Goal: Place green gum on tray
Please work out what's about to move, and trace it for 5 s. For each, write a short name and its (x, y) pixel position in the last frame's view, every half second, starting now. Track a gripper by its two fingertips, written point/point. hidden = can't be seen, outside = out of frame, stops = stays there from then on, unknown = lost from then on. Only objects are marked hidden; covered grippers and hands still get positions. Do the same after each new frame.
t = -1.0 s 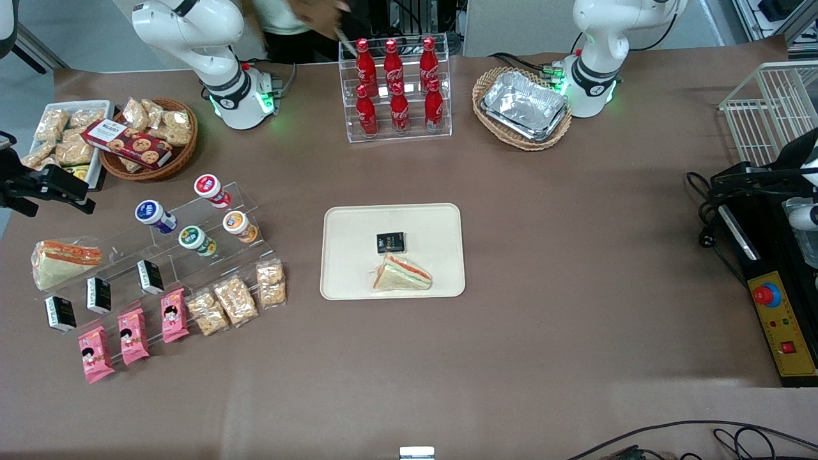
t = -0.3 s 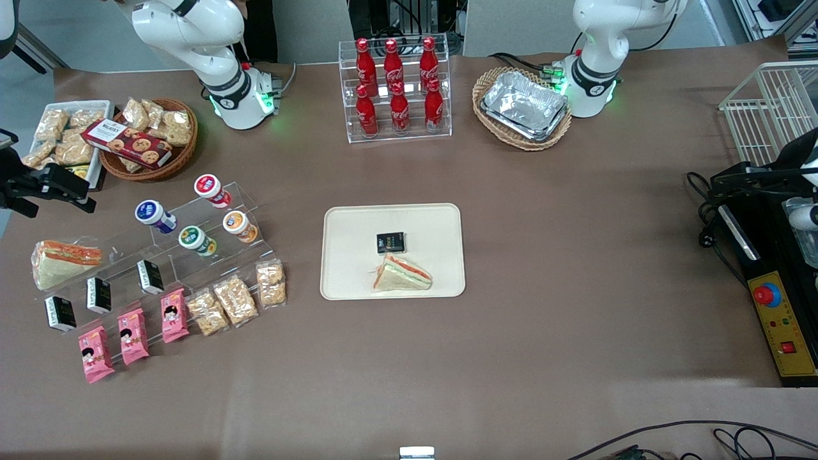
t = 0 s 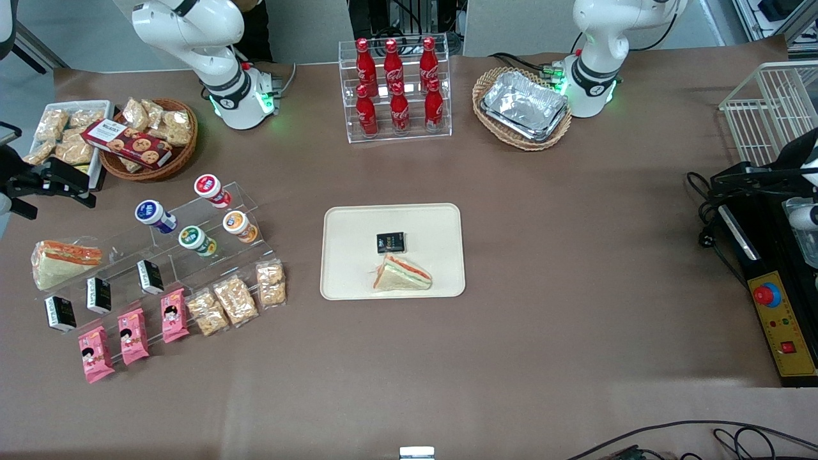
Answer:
green-lidded gum bottle: (197, 240) (197, 240) (197, 240) (197, 240) (197, 240) (197, 240) (195, 242) (179, 240) (203, 227) (241, 212) (279, 198)
black robot gripper: (95, 203)/(89, 185) (121, 204)/(116, 186) (148, 211)/(143, 194) (176, 220)/(170, 203) (198, 228)/(192, 211) (205, 235)/(204, 216) (202, 244)/(205, 225) (182, 242)/(185, 225) (207, 229)/(211, 212) (247, 215)/(252, 196) (287, 200)/(292, 181)

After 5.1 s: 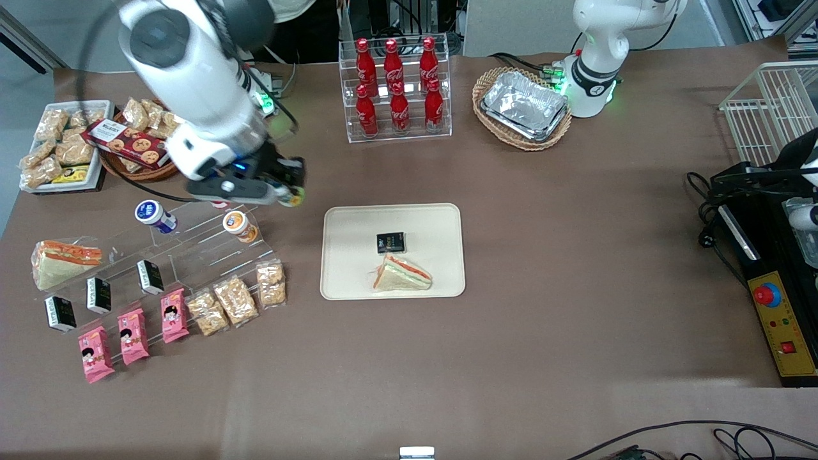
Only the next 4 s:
green-lidded gum bottle: (288, 194) (316, 212) (344, 229) (347, 231) stops
black robot gripper: (297, 197)/(302, 178) (321, 216)/(329, 199) (345, 236)/(355, 220) (347, 239)/(362, 224) (347, 243)/(367, 227) (316, 242)/(333, 226) (252, 237)/(259, 220) (188, 232)/(186, 214) (156, 230)/(150, 211)

